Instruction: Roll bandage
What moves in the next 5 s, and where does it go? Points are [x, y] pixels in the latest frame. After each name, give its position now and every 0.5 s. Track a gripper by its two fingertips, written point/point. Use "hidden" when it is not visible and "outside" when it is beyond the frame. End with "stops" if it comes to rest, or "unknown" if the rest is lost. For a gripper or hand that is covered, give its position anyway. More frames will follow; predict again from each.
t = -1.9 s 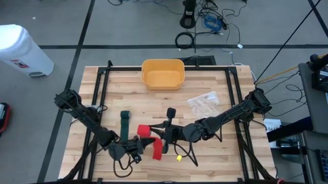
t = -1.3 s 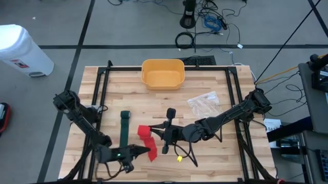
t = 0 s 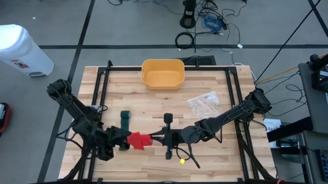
red bandage: [139, 141] [138, 138] [140, 134] [142, 135] [142, 137] [143, 140] [144, 144] [145, 145] [145, 147] [146, 149] [147, 155]
robot's left gripper: [131, 134]/[131, 134] [132, 119]/[132, 119] [138, 108]/[138, 108] [142, 112]/[144, 116] [137, 102]/[141, 108] [137, 107]/[143, 115] [134, 110]/[140, 118] [133, 110]/[139, 119] [135, 106]/[144, 121] [133, 111]/[143, 126] [131, 122]/[138, 138]
robot's right gripper: [149, 137]/[149, 136] [149, 141]/[149, 140] [150, 145]/[149, 144] [150, 145]/[150, 145] [151, 147]/[151, 146] [152, 150]/[152, 149] [153, 153]/[153, 152] [154, 155]/[154, 154] [154, 157]/[154, 156] stops

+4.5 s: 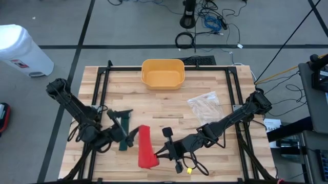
red bandage: [146, 149] [147, 155] [148, 160] [149, 164] [147, 161] [146, 158] [145, 157] [145, 157] [145, 154] [144, 153] [143, 151]
robot's left gripper: [133, 111]/[143, 126] [131, 122]/[138, 138] [126, 132]/[131, 150] [134, 151]/[137, 161] [135, 161]/[138, 168] [137, 166]/[139, 169] [135, 164]/[137, 166] [138, 161]/[139, 162] [136, 165]/[137, 166] [141, 159]/[142, 160] [141, 161]/[142, 163]
robot's right gripper: [155, 157]/[154, 156] [155, 159]/[155, 159] [155, 159]/[155, 159] [154, 158]/[154, 157] [151, 151]/[150, 150] [151, 153]/[151, 152] [151, 152]/[150, 152] [151, 152]/[150, 152] [150, 149]/[150, 148] [149, 147]/[149, 146] [149, 146]/[149, 145]

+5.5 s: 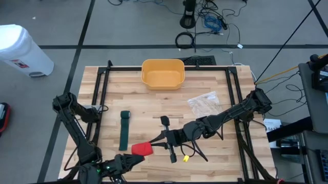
red bandage: [142, 150] [142, 149] [142, 150] [141, 153] [142, 151] [142, 149] [143, 145] [144, 140] [145, 137] [145, 137] [149, 149]
robot's left gripper: [144, 157]/[145, 158] [144, 157]/[145, 158] [143, 160]/[143, 160] [138, 166]/[139, 166] [139, 159]/[139, 159] [131, 142]/[131, 142] [134, 117]/[134, 117] [137, 106]/[137, 107] [139, 95]/[139, 96] [140, 89]/[140, 89] [138, 97]/[140, 100]
robot's right gripper: [149, 145]/[148, 144] [149, 145]/[148, 144] [149, 146]/[148, 145] [149, 146]/[148, 145] [149, 147]/[149, 146] [151, 152]/[151, 152] [153, 158]/[153, 157] [153, 158]/[153, 157] [155, 162]/[154, 161] stops

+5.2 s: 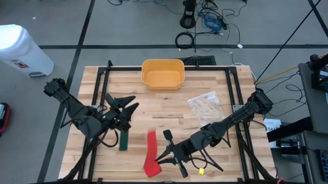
red bandage: [152, 157] [152, 157] [153, 157] [154, 157] [154, 156] [153, 156] [153, 156] [154, 156] [153, 153] [153, 149] [154, 147]
robot's left gripper: [136, 97]/[139, 103] [131, 111]/[136, 122] [134, 132]/[137, 145] [139, 141]/[142, 154] [146, 142]/[149, 155] [148, 138]/[151, 151] [150, 145]/[151, 150] [153, 145]/[154, 152] [152, 139]/[152, 139] [154, 130]/[154, 130] [155, 126]/[155, 126]
robot's right gripper: [155, 163]/[155, 163] [153, 158]/[153, 157] [154, 154]/[154, 153] [157, 152]/[157, 151] [158, 152]/[158, 151] [158, 151]/[158, 151] [158, 152]/[158, 151] [158, 152]/[158, 151] [158, 152]/[158, 151] [158, 152]/[158, 152] [159, 155]/[159, 154]

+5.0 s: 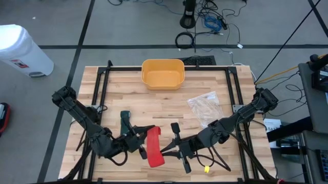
red bandage: [154, 147] [153, 148] [152, 150] [151, 151] [151, 149] [152, 148] [153, 151] [154, 156] [156, 160] stops
robot's left gripper: [155, 126]/[155, 126] [152, 128]/[152, 129] [151, 136]/[151, 136] [152, 146]/[152, 146] [153, 135]/[153, 136] [150, 123]/[150, 123] [150, 125]/[150, 125] [153, 132]/[153, 133] [154, 136]/[154, 136] [156, 141]/[156, 141] [153, 147]/[153, 147]
robot's right gripper: [159, 155]/[159, 154] [158, 155]/[158, 154] [158, 153]/[158, 152] [156, 148]/[155, 147] [155, 153]/[155, 152] [157, 158]/[157, 157] [160, 167]/[160, 166] [161, 168]/[160, 167] [161, 168]/[160, 167] [158, 160]/[158, 159] [158, 159]/[157, 158]

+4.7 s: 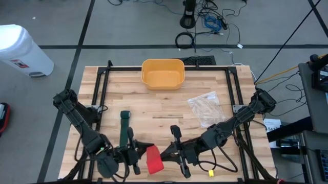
robot's left gripper: [154, 144]/[154, 145] [153, 150]/[153, 151] [153, 158]/[153, 158] [150, 159]/[150, 167] [143, 165]/[142, 175] [146, 162]/[146, 172] [149, 163]/[149, 173] [149, 159]/[150, 168] [151, 154]/[152, 164] [151, 154]/[153, 162] [151, 158]/[152, 160]
robot's right gripper: [158, 160]/[158, 159] [157, 157]/[157, 157] [156, 156]/[156, 155] [155, 152]/[155, 151] [156, 155]/[156, 154] [158, 157]/[158, 157] [158, 156]/[158, 156] [158, 156]/[158, 155] [157, 152]/[157, 151] stops

